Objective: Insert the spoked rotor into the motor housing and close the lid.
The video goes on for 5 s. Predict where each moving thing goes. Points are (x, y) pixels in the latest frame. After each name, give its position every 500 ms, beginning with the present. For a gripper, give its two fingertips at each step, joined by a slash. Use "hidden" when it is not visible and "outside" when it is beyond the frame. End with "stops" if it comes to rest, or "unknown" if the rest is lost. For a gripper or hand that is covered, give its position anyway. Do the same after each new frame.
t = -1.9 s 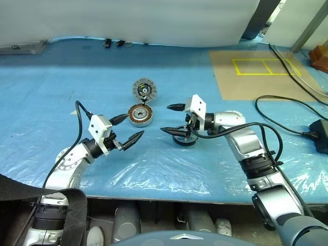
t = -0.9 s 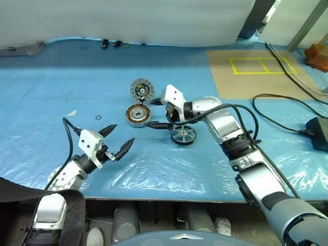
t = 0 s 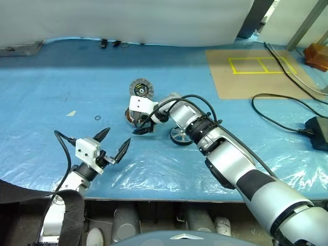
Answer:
motor housing with copper coils: (137, 116) (139, 124) (140, 132) (140, 139) (141, 139) (141, 139) (142, 139) stops
round grey motor lid: (141, 90) (141, 97) (140, 104) (139, 110) (138, 111) (137, 111) (139, 111) (139, 111) stops
left gripper: (110, 128)/(131, 138) (105, 127)/(126, 138) (100, 127)/(120, 137) (102, 123)/(121, 134) (96, 115)/(116, 124) (80, 113)/(101, 114) (85, 114)/(105, 114) (91, 114)/(102, 115) (93, 115)/(101, 116) (96, 115)/(102, 116) (98, 115)/(104, 116)
right gripper: (134, 112)/(132, 133) (137, 119)/(135, 137) (139, 125)/(138, 142) (140, 131)/(140, 147) (139, 124)/(140, 145) (152, 126)/(150, 142) (155, 129)/(153, 143) stops

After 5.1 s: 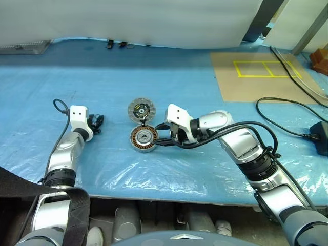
small metal ring: (101, 117) (107, 122) (130, 133) (144, 134) (146, 135) (145, 134) (145, 130) (148, 130) (148, 132) (148, 131) (143, 129)
left gripper: (98, 115)/(104, 116) (105, 120)/(109, 121) (128, 130)/(132, 134) (142, 131)/(146, 136) (144, 133)/(147, 137) (144, 131)/(147, 135) (144, 128)/(146, 131) (147, 128)/(149, 130) (147, 130)/(149, 133) (147, 129)/(149, 131) (143, 127)/(145, 130)
right gripper: (154, 128)/(152, 142) (152, 122)/(150, 135) (164, 120)/(161, 134) (167, 124)/(164, 137) (166, 123)/(164, 136) (166, 121)/(163, 135) (166, 121)/(163, 134) (166, 121)/(163, 134) (166, 126)/(163, 139) (166, 132)/(163, 145) (165, 132)/(163, 146)

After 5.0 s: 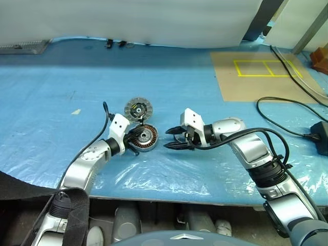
small metal ring: (143, 129) (144, 120) (147, 128) (146, 129) (145, 129) (143, 127) (145, 128) (146, 132) (144, 132) (143, 133) (141, 133)
left gripper: (143, 127)/(145, 130) (143, 118)/(145, 120) (146, 126)/(148, 128) (145, 127)/(147, 130) (144, 127)/(146, 130) (143, 125)/(145, 128) (144, 125)/(146, 128) (145, 129)/(147, 132) (142, 130)/(143, 133) (132, 131)/(134, 133) (131, 131)/(132, 133)
right gripper: (165, 132)/(163, 146) (165, 132)/(162, 145) (165, 132)/(163, 145) (165, 132)/(163, 145) (165, 133)/(163, 146) (165, 133)/(163, 146) (166, 133)/(163, 147) (165, 134)/(163, 147) (165, 134)/(163, 148) (153, 120)/(150, 132) (143, 116)/(141, 129)

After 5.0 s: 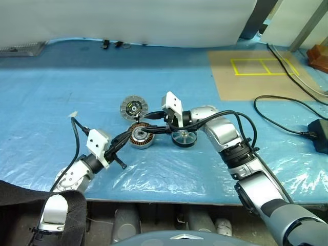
left gripper: (131, 131)/(132, 133) (129, 133)/(131, 135) (123, 136)/(125, 138) (124, 135)/(125, 137) (124, 136)/(125, 137) (122, 137)/(124, 138) (125, 133)/(126, 135) (135, 132)/(136, 134) (138, 133)/(140, 135) stops
right gripper: (143, 116)/(141, 129) (139, 120)/(139, 123) (138, 128)/(138, 130) (138, 131)/(138, 134) (137, 132)/(138, 134) (136, 130)/(136, 132) (133, 121)/(133, 124) (168, 119)/(168, 129) (178, 122)/(181, 134) (181, 125)/(187, 136) (181, 125)/(188, 136)

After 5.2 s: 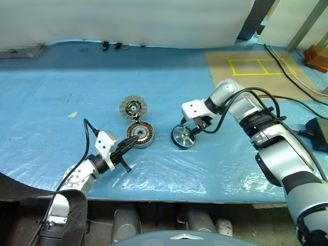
spoked rotor: (183, 136) (184, 137) (180, 136) (158, 131) (135, 129) (139, 129) (140, 129) (141, 130) (142, 131) (145, 130) (142, 132)
left gripper: (138, 135)/(139, 137) (138, 135)/(139, 137) (136, 135)/(137, 137) (129, 138)/(131, 140) (126, 139)/(127, 141) (127, 139)/(129, 141) stops
right gripper: (180, 125)/(188, 135) (181, 127)/(187, 137) (177, 129)/(183, 138) (156, 125)/(160, 134) (133, 124)/(136, 133) (137, 124)/(140, 132) (139, 124)/(143, 132) (140, 124)/(145, 133) (141, 125)/(146, 134) (142, 124)/(147, 133) (139, 121)/(143, 131)

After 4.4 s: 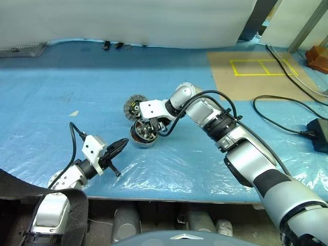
round grey motor lid: (137, 107) (134, 108) (131, 109) (131, 109) (131, 109) (130, 110) (131, 110) (133, 109) (137, 113) (141, 121) (145, 130)
spoked rotor: (146, 130) (142, 132) (139, 134) (139, 134) (139, 135) (139, 135) (140, 135) (141, 135) (142, 134) hidden hidden
left gripper: (128, 138)/(129, 140) (128, 138)/(130, 140) (127, 138)/(129, 140) (119, 136)/(121, 138) (120, 134)/(121, 135) (121, 133)/(122, 134) (119, 130)/(120, 132) (120, 118)/(121, 120) (127, 109)/(128, 112) (138, 117)/(139, 120) (149, 125)/(150, 128)
right gripper: (143, 125)/(148, 133) (139, 121)/(143, 132) (136, 120)/(139, 130) (135, 128)/(136, 130) (130, 134)/(131, 136) (129, 133)/(130, 135) (131, 129)/(131, 131) (138, 132)/(138, 134) (146, 133)/(146, 136) (152, 131)/(152, 134) (159, 129)/(159, 131)

